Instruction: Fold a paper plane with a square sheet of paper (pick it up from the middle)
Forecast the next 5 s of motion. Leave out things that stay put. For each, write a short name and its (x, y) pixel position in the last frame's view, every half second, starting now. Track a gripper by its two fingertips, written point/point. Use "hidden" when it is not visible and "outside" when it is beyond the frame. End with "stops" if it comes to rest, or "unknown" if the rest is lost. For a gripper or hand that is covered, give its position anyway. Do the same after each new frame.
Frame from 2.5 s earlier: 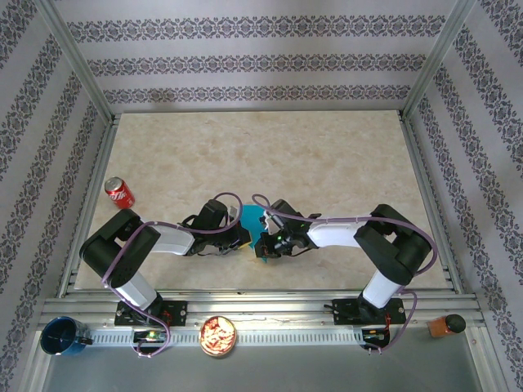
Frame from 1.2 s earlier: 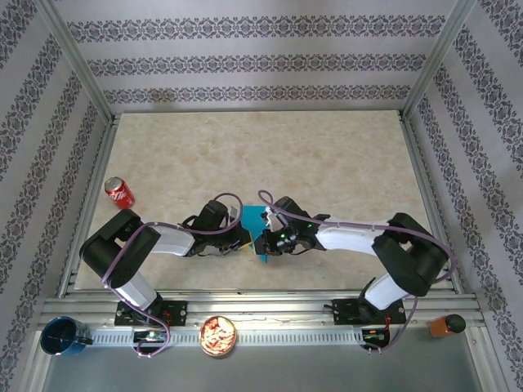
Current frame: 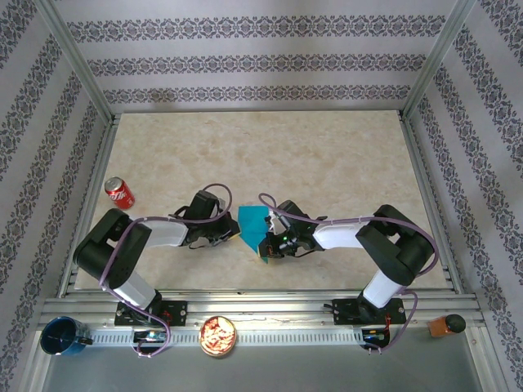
robot's left gripper: (239, 231)/(240, 231) (240, 226)/(240, 225) (249, 236)/(249, 236) stops
robot's right gripper: (260, 255)/(260, 255) (262, 255)/(263, 255) (264, 256)/(265, 256) (253, 245)/(254, 245) (257, 250)/(258, 250) (252, 247)/(254, 248) (267, 258)/(269, 259) (270, 256)/(272, 257) (257, 249)/(259, 249) (273, 259)/(276, 259) (276, 239)/(282, 240)

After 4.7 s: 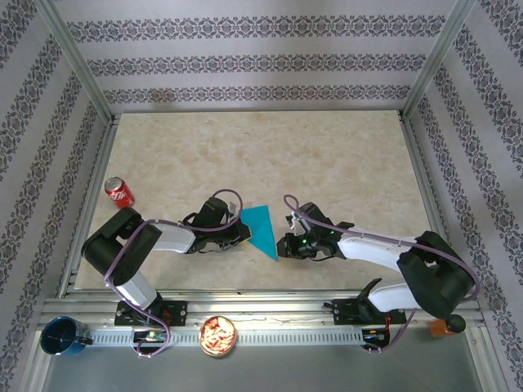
robot's left gripper: (250, 236)/(250, 236) (244, 237)/(248, 234) (229, 233)/(236, 228) (230, 234)/(239, 228) (233, 231)/(243, 225) (238, 228)/(246, 222) (243, 223)/(249, 217) (242, 223)/(249, 216) (243, 225)/(249, 219) (248, 219)/(249, 218) (239, 213)/(239, 213)
robot's right gripper: (277, 252)/(282, 252) (272, 235)/(279, 237) (264, 232)/(268, 233) (264, 229)/(265, 229) (266, 225)/(266, 225) (267, 225)/(267, 225) (268, 225)/(268, 225) (268, 224)/(268, 224) (268, 222)/(269, 222) (271, 224)/(271, 224) (275, 223)/(283, 222)

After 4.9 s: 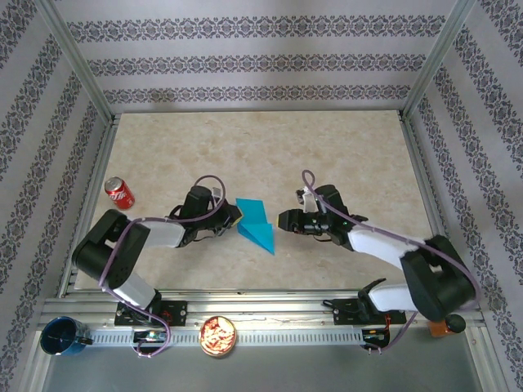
blue paper sheet: (255, 224) (247, 221) (243, 221) stops
robot's left gripper: (242, 214)/(242, 214) (234, 209)/(234, 209) (234, 212)/(234, 212) (234, 212)/(234, 212) (234, 213)/(234, 212) (228, 215)/(233, 209) (232, 211)/(233, 210) (231, 212)/(231, 212) (230, 214)/(230, 213) (227, 214)/(230, 211) (220, 212)/(225, 206)
robot's right gripper: (276, 222)/(283, 223) (264, 246)/(271, 238) (251, 240)/(257, 231) (254, 238)/(258, 232) (254, 237)/(255, 235) stops

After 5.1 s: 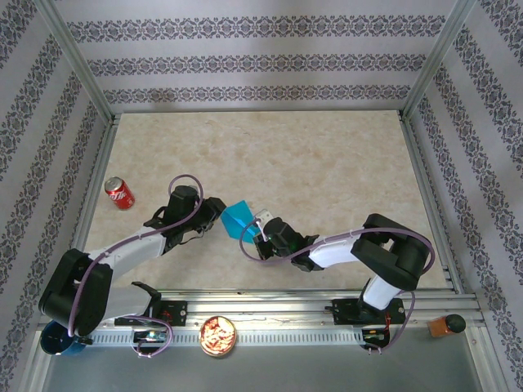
blue paper sheet: (239, 222) (241, 221) (243, 220) (246, 220) (246, 220) (249, 220) stops
robot's left gripper: (220, 213)/(224, 206) (219, 212)/(224, 206) (220, 212)/(224, 207) (226, 215)/(228, 213) (233, 216)/(234, 214) (237, 218)/(238, 217) (237, 222)/(237, 222) (235, 222)/(235, 222) (240, 212)/(240, 212) (241, 215)/(241, 215) (241, 220)/(241, 220)

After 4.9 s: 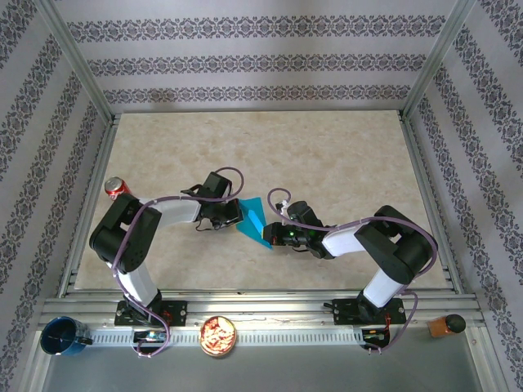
robot's left gripper: (241, 220)/(241, 220) (239, 222)/(239, 222) (237, 224)/(238, 224) (235, 223)/(235, 223) (245, 217)/(245, 217) (250, 218)/(250, 218) (251, 218)/(251, 218) (252, 218)/(252, 218) stops

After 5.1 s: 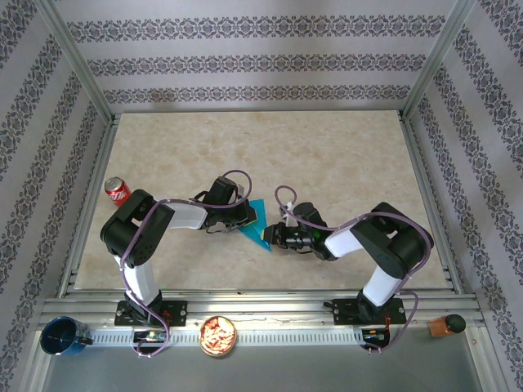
robot's right gripper: (261, 236)/(264, 237) (266, 241)/(268, 242) (268, 245)/(269, 245) (269, 248)/(270, 249) (268, 242)/(271, 242) (259, 240)/(259, 240) (261, 245)/(262, 245) (263, 247)/(264, 247) (268, 252)/(268, 252) (273, 259)/(273, 259) (265, 239)/(265, 240)

